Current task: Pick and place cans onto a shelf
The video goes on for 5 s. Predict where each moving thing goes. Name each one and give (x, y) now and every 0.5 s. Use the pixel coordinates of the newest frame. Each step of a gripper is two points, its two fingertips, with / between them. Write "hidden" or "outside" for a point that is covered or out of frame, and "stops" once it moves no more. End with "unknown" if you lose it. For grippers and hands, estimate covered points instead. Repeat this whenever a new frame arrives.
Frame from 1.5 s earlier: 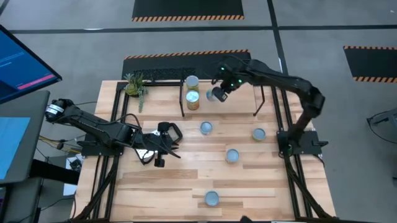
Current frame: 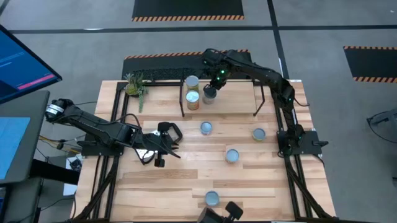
robot's right gripper: (214, 90)/(214, 90) (213, 95)/(213, 95) (213, 95)/(213, 95) (212, 96)/(213, 95) (213, 94)/(215, 93) (220, 92)/(221, 90) (220, 119)/(221, 116) (222, 147)/(223, 143) (214, 136)/(215, 134) (212, 125)/(213, 122) (219, 120)/(220, 117)

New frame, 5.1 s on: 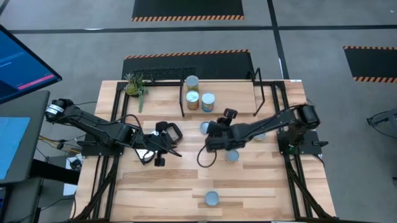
robot's right gripper: (218, 120)/(219, 117) (209, 121)/(210, 118) (208, 113)/(209, 110) (208, 110)/(210, 107) (209, 108)/(210, 106) (207, 112)/(208, 109) (211, 139)/(212, 136) (221, 164)/(222, 161) (231, 164)/(232, 162) (231, 162)/(232, 159) (230, 163)/(231, 158)

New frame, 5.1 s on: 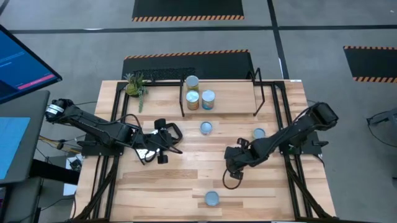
robot's right gripper: (230, 164)/(232, 157) (227, 154)/(228, 153) (233, 106)/(233, 106) (223, 90)/(223, 89) (221, 88)/(221, 88) (218, 89)/(219, 88) (219, 87)/(220, 85) (227, 131)/(229, 128) (216, 177)/(216, 174) (215, 192)/(216, 189) (214, 196)/(215, 193)

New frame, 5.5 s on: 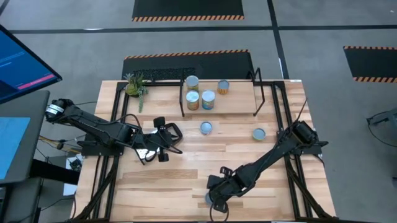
pink-labelled can: (212, 198) (213, 199) (212, 190) (226, 151) hidden (227, 103) (226, 103) stops
robot's right gripper: (215, 195)/(216, 192) (214, 197)/(214, 194) (214, 182)/(214, 182) (232, 122)/(232, 122) (232, 103)/(232, 103) (229, 97)/(229, 97) (226, 98)/(226, 98) (224, 100)/(225, 98) (224, 97)/(226, 95) (221, 101)/(223, 99) (221, 103)/(222, 102)

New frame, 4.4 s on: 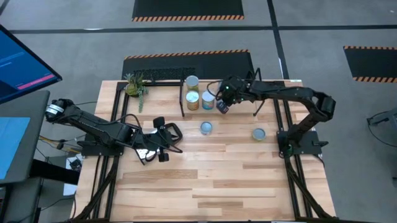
robot's right gripper: (222, 99)/(223, 98) (221, 102)/(222, 101) (218, 108)/(219, 107) (221, 102)/(222, 100) (222, 102)/(223, 101) (224, 103)/(225, 102) (221, 101)/(222, 100) (224, 128)/(225, 127) (231, 164)/(232, 163) (226, 180)/(227, 178) (238, 172)/(239, 170)

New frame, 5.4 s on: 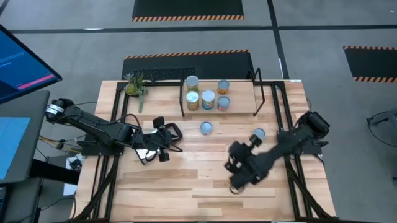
robot's right gripper: (235, 143)/(236, 142) (232, 122)/(234, 120) (229, 116)/(230, 115) (224, 116)/(224, 115) (221, 113)/(222, 112) (223, 109)/(223, 109) (223, 108)/(224, 107) (224, 107)/(224, 107) (217, 118)/(218, 117) (208, 131)/(209, 130) (205, 134)/(205, 128)

